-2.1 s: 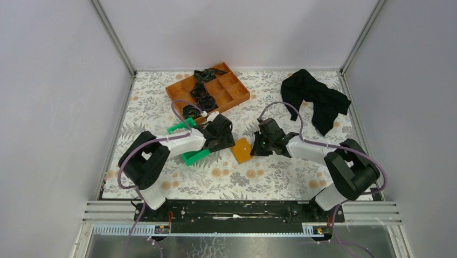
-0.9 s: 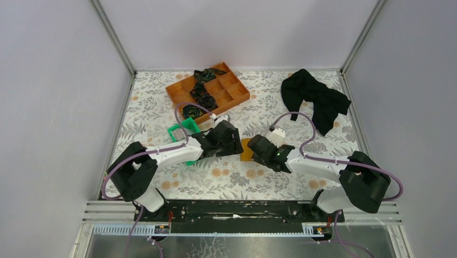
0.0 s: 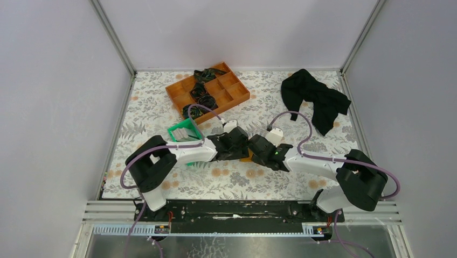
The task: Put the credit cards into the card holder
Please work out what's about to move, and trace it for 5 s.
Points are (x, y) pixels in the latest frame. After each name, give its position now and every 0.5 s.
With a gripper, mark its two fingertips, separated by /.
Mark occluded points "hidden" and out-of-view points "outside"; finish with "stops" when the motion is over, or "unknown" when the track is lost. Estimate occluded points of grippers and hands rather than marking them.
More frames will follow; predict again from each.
robot's right gripper: (254, 156)/(258, 157) (256, 149)/(268, 152) (262, 152)/(275, 154) (259, 154)/(271, 155) (257, 150)/(268, 151) (253, 142)/(264, 144) (253, 142)/(264, 144) (254, 144)/(265, 145) stops

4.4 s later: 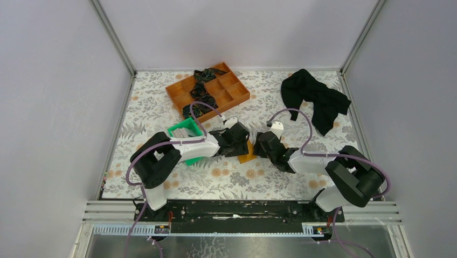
orange card holder: (245, 151) (245, 151) (245, 151) (245, 151) (244, 151) (242, 150) (241, 150) (239, 151) (239, 151) (237, 150) (233, 149)
green card bin: (188, 142) (188, 142) (188, 142) (188, 142) (188, 142) (188, 142) (188, 142) (188, 142) (186, 143) (178, 142) (176, 142)
robot's left gripper: (234, 155)/(245, 153) (234, 155)/(244, 153) (234, 155)/(244, 153) (234, 155)/(244, 153) (234, 155)/(244, 153) (233, 154)/(244, 151) (224, 148)/(235, 144) (227, 144)/(238, 140) (222, 148)/(232, 143) (210, 158)/(221, 153) (212, 157)/(223, 153)
robot's right gripper: (255, 148)/(266, 149) (255, 148)/(265, 149) (254, 146)/(264, 147) (256, 150)/(267, 149) (255, 151)/(266, 149) (253, 147)/(264, 144) (250, 156)/(261, 153) (245, 167)/(256, 163) (251, 158)/(262, 151) (248, 160)/(258, 153) (238, 157)/(248, 150)

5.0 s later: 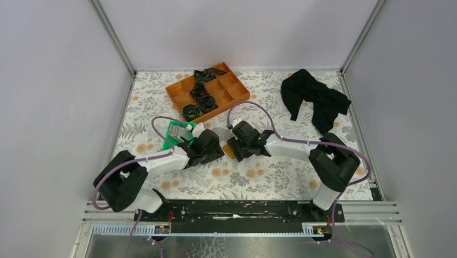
orange card holder: (233, 149) (233, 148) (233, 147) (234, 146) (236, 146) (237, 145) (239, 146) (242, 147) (246, 146) (249, 146) (251, 150)
robot's left gripper: (213, 157)/(223, 152) (214, 155)/(225, 150) (214, 154)/(226, 150) (217, 149)/(228, 145) (221, 145)/(233, 142) (222, 146)/(234, 142) (223, 147)/(234, 142) (226, 149)/(237, 145) (226, 149)/(238, 146) (227, 149)/(239, 147) (230, 148)/(243, 147)
robot's right gripper: (237, 156)/(247, 149) (238, 156)/(247, 149) (239, 154)/(245, 150) (241, 153)/(244, 151) (245, 150)/(248, 149) (244, 145)/(247, 143) (243, 142)/(246, 141) (249, 144)/(252, 143) (253, 143)/(256, 142) (256, 144)/(259, 144) (259, 151)/(262, 150)

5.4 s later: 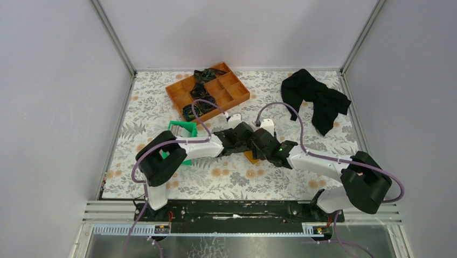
robot's left gripper: (238, 148)/(250, 146) (241, 148)/(253, 146) (241, 149)/(253, 147) (241, 149)/(252, 147) (242, 151)/(253, 148) (242, 156)/(253, 154) (243, 158)/(254, 155) (242, 160)/(253, 157) (240, 161)/(251, 158) (239, 161)/(247, 158) (239, 160)/(247, 157)
robot's right gripper: (255, 151)/(266, 149) (271, 148)/(271, 148) (270, 158)/(270, 158) (269, 158)/(269, 158) (266, 154)/(266, 154) (263, 146)/(263, 146) (262, 142)/(263, 142) (265, 140)/(269, 140) (261, 141)/(265, 140) (255, 144)/(259, 143) (255, 146)/(259, 145)

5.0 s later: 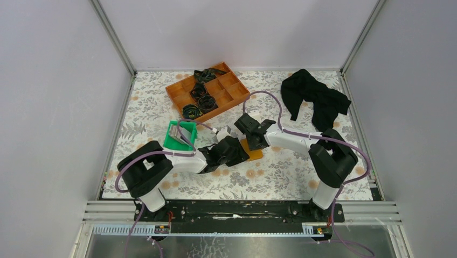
robot's left gripper: (239, 160)/(247, 157) (240, 159)/(247, 156) (241, 158)/(248, 155) (242, 157)/(249, 154) (243, 156)/(250, 153) (243, 156)/(250, 153) (244, 155)/(250, 152) (243, 155)/(248, 152) (240, 154)/(247, 150) (219, 152)/(230, 149) (207, 123)/(222, 120)
robot's right gripper: (255, 146)/(259, 145) (257, 145)/(258, 145) (257, 145)/(257, 145) (255, 144)/(255, 144) (254, 144)/(254, 144) (253, 144)/(253, 144) (253, 144)/(253, 144) (252, 144)/(252, 144) (249, 143)/(255, 141) (258, 127)/(269, 126) (275, 118)/(296, 119)

